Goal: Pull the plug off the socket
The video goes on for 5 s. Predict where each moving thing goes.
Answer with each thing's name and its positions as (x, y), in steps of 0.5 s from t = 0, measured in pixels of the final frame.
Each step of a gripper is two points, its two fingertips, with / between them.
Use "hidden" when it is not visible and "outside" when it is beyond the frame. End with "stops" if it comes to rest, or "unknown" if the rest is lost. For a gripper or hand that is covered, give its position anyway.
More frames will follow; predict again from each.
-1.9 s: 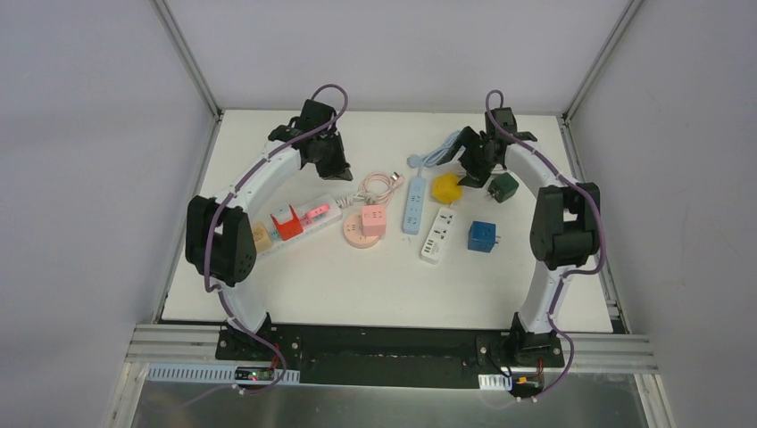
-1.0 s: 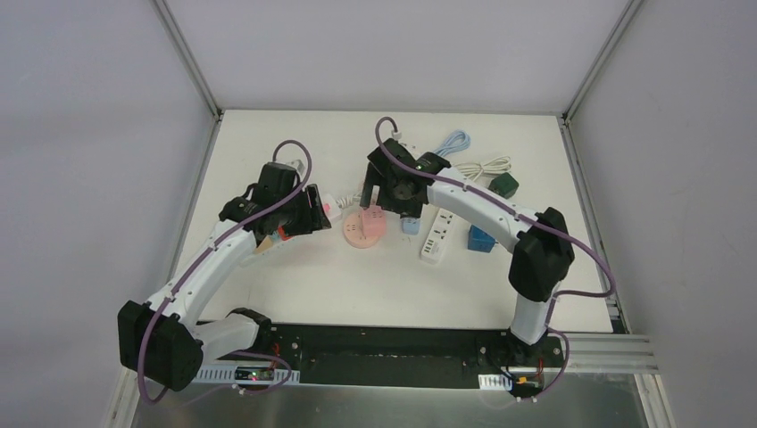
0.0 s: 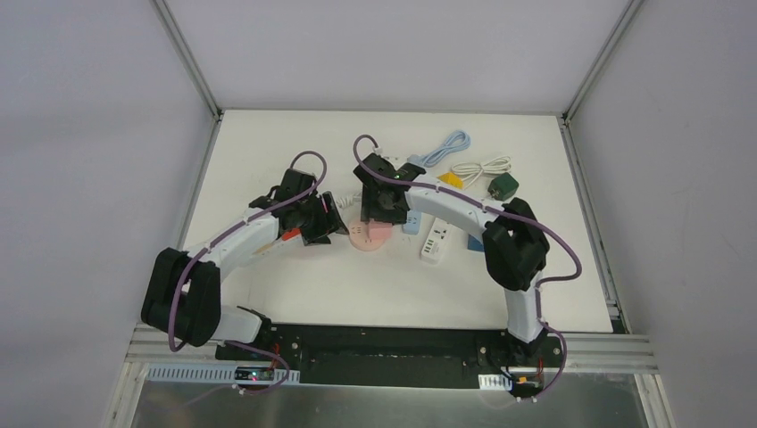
pink cube adapter: (378, 226) (383, 232) (384, 233) (383, 233) (386, 234) (388, 236) stops
round pink socket: (368, 232) (372, 238) (372, 239) (371, 239) (374, 240) (377, 242) stops
robot's left gripper: (330, 239)/(347, 230) (349, 233)/(364, 226) (352, 235)/(364, 230) (354, 236)/(361, 234) (357, 238)/(362, 236) (359, 240)/(364, 238) (359, 241)/(363, 240) stops

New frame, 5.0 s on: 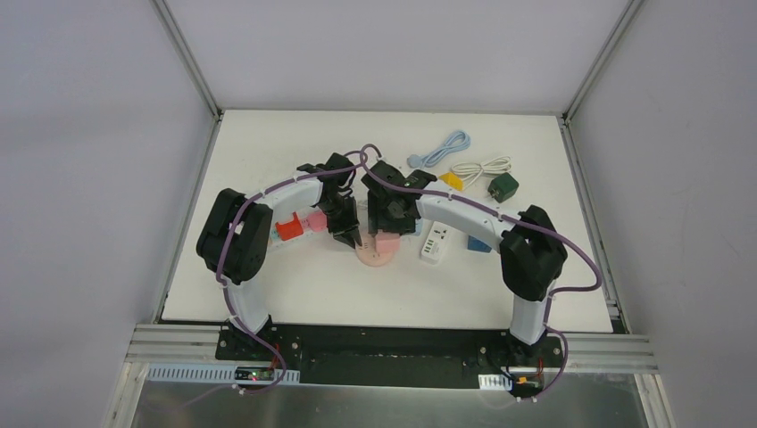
pink cube adapter: (388, 240) (394, 238) (402, 243) (403, 245) (404, 246) (395, 245) (392, 243) (392, 238) (392, 225) (427, 235) (454, 264)
round pink socket: (376, 247) (384, 248) (390, 253) (391, 253) (391, 253) (381, 251) stops
robot's left gripper: (355, 245)/(360, 243) (357, 247)/(362, 246) (355, 247)/(360, 245) (354, 236)/(365, 233) (358, 238)/(373, 234) (359, 243)/(374, 238) (357, 245)/(367, 243) (357, 246)/(364, 244) (358, 248)/(365, 246) (352, 238)/(371, 234) (327, 203)/(357, 202)
robot's right gripper: (374, 234)/(396, 233) (382, 227)/(405, 228) (392, 225)/(392, 225) (383, 227)/(413, 230) (389, 242)/(418, 238) (383, 241)/(404, 241) (378, 241)/(399, 241) (378, 240)/(400, 237) (375, 222)/(397, 222) (418, 224)/(439, 230) (448, 258)/(467, 270)

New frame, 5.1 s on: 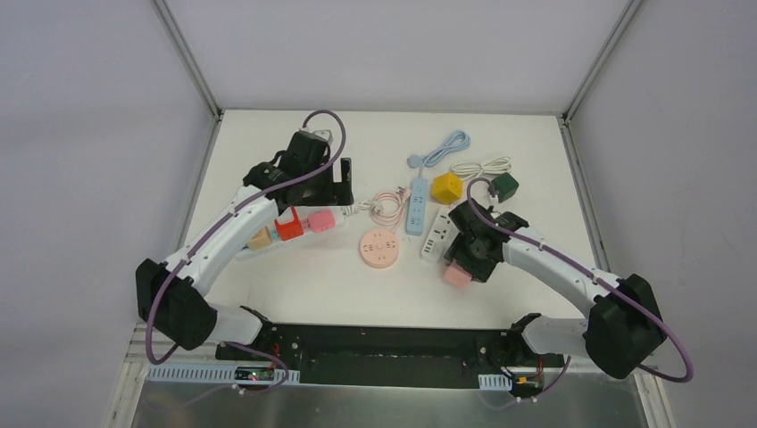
pink cube adapter: (459, 273) (468, 265) (470, 258) (470, 257) (470, 257) hidden (470, 257) stops
long white power strip: (290, 232) (290, 232) (290, 232) (290, 232) (289, 231) (288, 231) (303, 240) (321, 245) (335, 247) (336, 245) (339, 239)
red cube adapter: (289, 226) (289, 226) (289, 226) (289, 226) (288, 226) (289, 225) (308, 233) (325, 237) (337, 239) (339, 236) (344, 229)
beige cube adapter: (259, 238) (259, 238) (259, 238) (259, 238) (259, 238) (260, 241) (283, 251) (306, 259) (323, 264) (326, 261) (335, 254)
flat pink plug: (321, 220) (321, 220) (321, 220) (321, 221) (320, 219) (319, 214) (334, 215) (346, 214) (352, 213) (353, 210) (357, 198)
small white charger plug: (284, 216) (284, 216) (284, 216) (284, 216) (284, 216) (285, 215) (304, 222) (323, 226) (336, 227) (338, 224) (343, 217)
robot's left gripper: (317, 199)/(352, 199) (302, 196)/(338, 195) (294, 195)/(330, 193) (245, 200)/(285, 190) (238, 200)/(277, 188) (241, 200)/(280, 189) (254, 201)/(292, 191) (282, 205)/(313, 197) (315, 220)/(337, 212) (328, 223)/(341, 218) (332, 221)/(340, 217)
robot's right gripper: (451, 264)/(470, 277) (457, 243)/(488, 266) (389, 219)/(414, 242) (328, 213)/(346, 233) (318, 215)/(332, 233) (322, 210)/(324, 213) (332, 210)/(335, 213) (356, 207)/(360, 209) (349, 215)/(353, 217) (348, 211)/(352, 213) (348, 198)/(352, 200)

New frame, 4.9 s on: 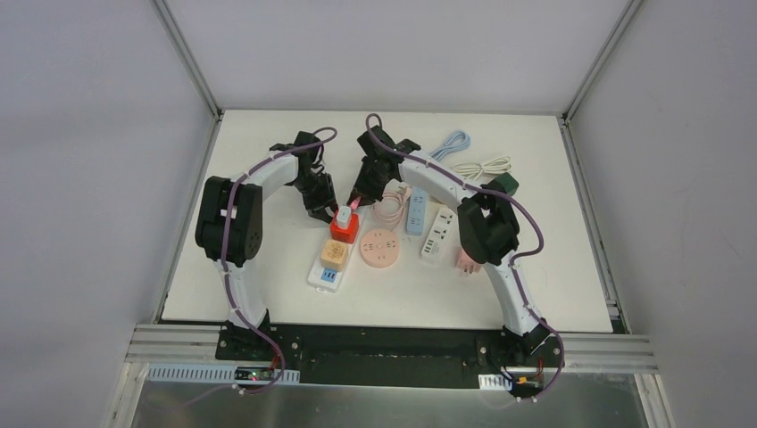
flat pink plug: (355, 203) (363, 182) (386, 173) (394, 176) (392, 181) hidden hidden hidden hidden hidden hidden
robot's left gripper: (332, 221)/(340, 217) (331, 220)/(340, 217) (303, 197)/(322, 192) (289, 208)/(309, 204) (289, 210)/(308, 206) (302, 212)/(321, 207) (317, 221)/(325, 215) (326, 223)/(333, 217) (330, 226)/(336, 220) stops
robot's right gripper: (351, 202)/(355, 204) (356, 179)/(360, 181) (393, 162)/(397, 165) (390, 175)/(399, 180) (385, 169)/(405, 181) (342, 183)/(370, 194) (338, 208)/(357, 215) (340, 215)/(351, 218) stops

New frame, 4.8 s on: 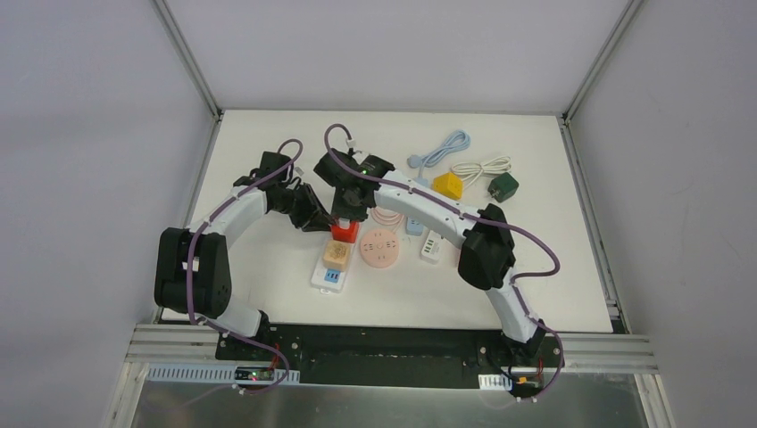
small white charger plug: (344, 221) (347, 221) hidden hidden hidden (408, 277) stops
robot's left gripper: (330, 227)/(334, 223) (333, 228)/(338, 224) (334, 229)/(338, 226) (334, 228)/(340, 224) (316, 215)/(330, 209) (301, 223)/(316, 217) (302, 225)/(317, 219) (302, 227)/(318, 221) (297, 235)/(313, 229) (283, 240)/(299, 230) (309, 254)/(322, 245)
robot's right gripper: (339, 217)/(350, 219) (344, 216)/(353, 219) (335, 212)/(345, 213) (348, 202)/(358, 205) (392, 246)/(402, 247) (402, 279)/(411, 280) (402, 275)/(412, 277) (405, 266)/(433, 274) (337, 240)/(370, 243) (333, 253)/(362, 251) (331, 252)/(354, 248)

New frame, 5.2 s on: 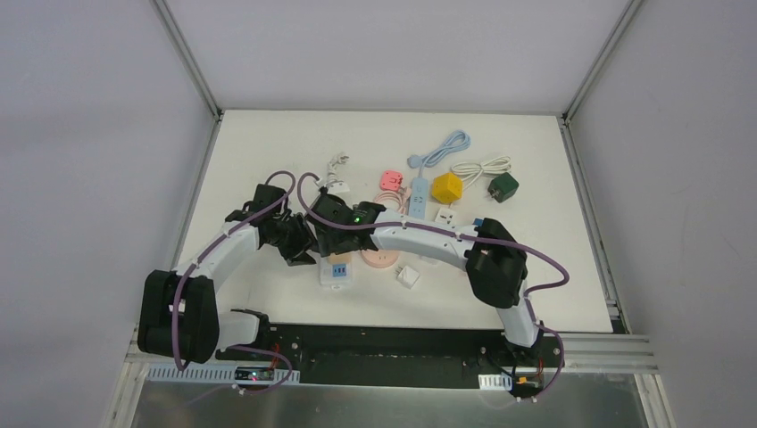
beige cube adapter: (338, 251) (338, 249) (341, 248) (341, 248) (338, 247) (341, 247) (342, 247) (341, 245) (344, 232) (372, 212) (364, 205)
robot's left gripper: (315, 259)/(325, 251) (318, 260)/(324, 255) (320, 260)/(325, 256) (318, 261)/(322, 257) (316, 260)/(320, 257) (317, 260)/(321, 257) (318, 260)/(322, 257) (318, 260)/(322, 257) (319, 258)/(324, 254) (310, 244)/(322, 235) (287, 239)/(304, 229)
robot's right gripper: (327, 248)/(349, 243) (327, 250)/(355, 244) (329, 248)/(351, 244) (330, 248)/(351, 244) (326, 247)/(347, 242) (329, 247)/(351, 244) (331, 247)/(352, 243) (330, 245)/(350, 239) (331, 230)/(352, 228) (360, 204)/(381, 209) (348, 188)/(366, 196)

